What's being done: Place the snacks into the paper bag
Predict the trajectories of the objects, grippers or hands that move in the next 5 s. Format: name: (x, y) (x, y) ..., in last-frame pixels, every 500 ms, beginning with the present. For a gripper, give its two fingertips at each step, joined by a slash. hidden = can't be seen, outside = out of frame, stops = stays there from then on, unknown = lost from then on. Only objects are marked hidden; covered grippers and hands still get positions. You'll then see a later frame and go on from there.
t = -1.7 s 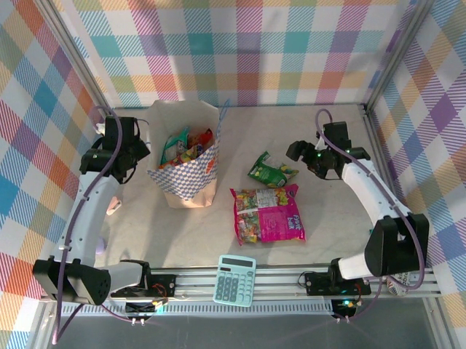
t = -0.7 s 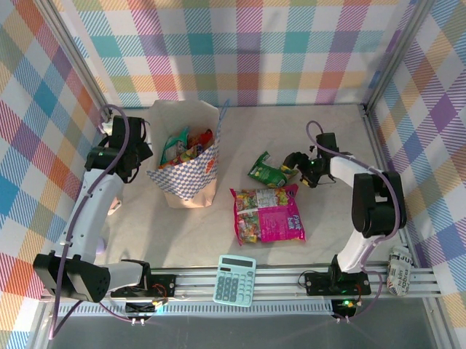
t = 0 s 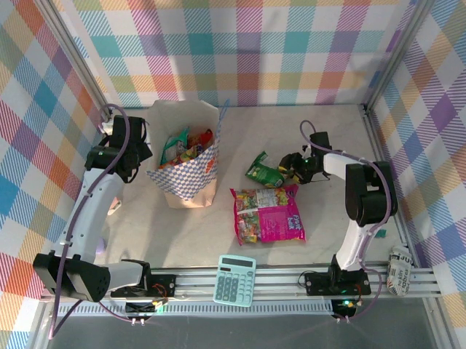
green snack packet: (269, 171) (266, 170) (266, 169) (273, 163) (276, 151) (271, 142) (265, 132) (257, 126) (246, 122) (236, 118) (203, 107)
robot's left gripper: (128, 153)/(137, 149) (127, 153)/(137, 149) (126, 153)/(136, 148) (124, 153)/(134, 148) (130, 152)/(143, 145) (139, 147)/(153, 140) (143, 143)/(153, 138) (143, 144)/(149, 140) (142, 145)/(147, 141) stops
robot's right gripper: (280, 167)/(290, 176) (278, 171)/(279, 172) (281, 171)/(282, 171) (287, 161)/(288, 161) (294, 145)/(294, 145) (295, 130)/(295, 130) (292, 122)/(293, 122) (274, 123)/(274, 123) (289, 117)/(290, 117) (258, 112)/(259, 111) (222, 99)/(222, 99)

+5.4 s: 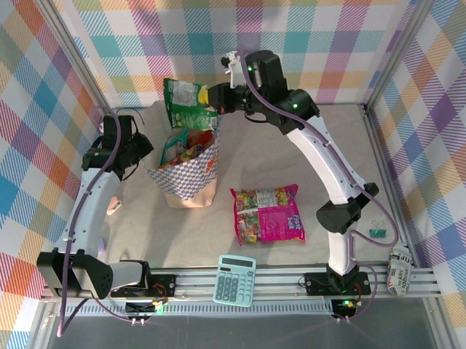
green snack packet: (191, 105) (181, 112) (180, 119) (185, 124) (191, 130) (196, 135) stops
robot's right gripper: (206, 96)/(207, 96) (195, 102)/(196, 102) (193, 108)/(193, 108) (193, 115)/(193, 115) (193, 117)/(201, 115) (195, 118)/(206, 116) (198, 107)/(210, 105) (217, 135)/(234, 131) (255, 141)/(278, 141) (283, 150)/(305, 158) (289, 168)/(310, 181)

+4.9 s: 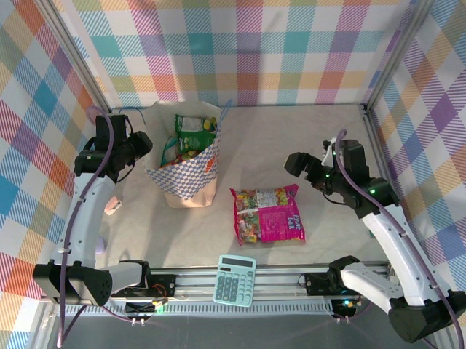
pink candy bag: (267, 214) (267, 214) (267, 214) (267, 214) (266, 213) (263, 205) (266, 192) stops
robot's right gripper: (288, 163)/(309, 175) (287, 187)/(305, 205) (292, 206)/(308, 227) (290, 221)/(302, 245) (291, 222)/(297, 234) (290, 205)/(293, 209) (287, 169)/(290, 172) (282, 156)/(295, 163) (281, 178)/(300, 186) (275, 182)/(295, 188) (265, 183)/(285, 186)

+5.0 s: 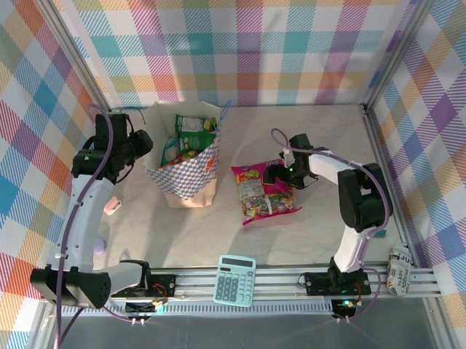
pink candy bag: (265, 190) (264, 187) (264, 187) (270, 189) (276, 185) (281, 174) (281, 160) (285, 146) (263, 136) (236, 130) (213, 116)
robot's right gripper: (265, 183)/(285, 186) (267, 183)/(276, 185) (269, 182)/(275, 183) (275, 182)/(279, 183) (279, 175)/(283, 175) (279, 160)/(281, 160) (280, 147)/(283, 147) (285, 136)/(288, 136) (260, 124)/(263, 124) (237, 118)/(240, 117) (213, 103)/(215, 103)

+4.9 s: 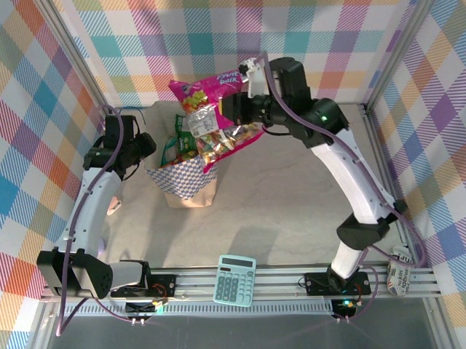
pink candy bag: (216, 117) (192, 110) (179, 110) (181, 112) (182, 121) (184, 130) (187, 137) (177, 139) (179, 143) (181, 145) (182, 146)
robot's right gripper: (220, 105)/(223, 105) (197, 98)/(200, 98) (179, 94)/(181, 94) (177, 97)/(180, 98) (178, 102)/(180, 103) (178, 114)/(180, 115) (182, 123)/(184, 124) (173, 124)/(175, 126) (174, 133)/(176, 135) (184, 119)/(196, 126) (203, 120)/(217, 125)

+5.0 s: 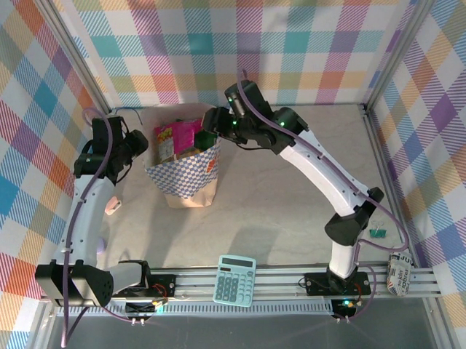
green snack packet: (200, 137) (200, 137) (205, 137) (223, 136) (241, 136) (258, 136) (261, 139) stops
pink candy bag: (182, 146) (182, 146) (187, 146) (204, 145) (221, 143) (235, 144) stops
checkered paper bag: (183, 154) (183, 154) (188, 154) (207, 152) (226, 151) (242, 151) (245, 153) stops
robot's left gripper: (131, 146)/(140, 140) (128, 141)/(137, 135) (128, 136)/(138, 130) (156, 128)/(156, 127) (182, 125)/(182, 125) (203, 123)/(203, 123) (193, 126)/(204, 124) (172, 128)/(195, 125) (154, 152)/(186, 150) (146, 172)/(174, 169) (135, 174)/(161, 169)
robot's right gripper: (207, 123)/(221, 128) (217, 115)/(234, 121) (220, 113)/(221, 113) (232, 110)/(232, 110) (257, 106)/(257, 106) (292, 114)/(293, 115) (293, 113)/(296, 115) (295, 112)/(314, 120) (306, 134)/(332, 143) (320, 155)/(345, 166) (320, 163)/(344, 172)

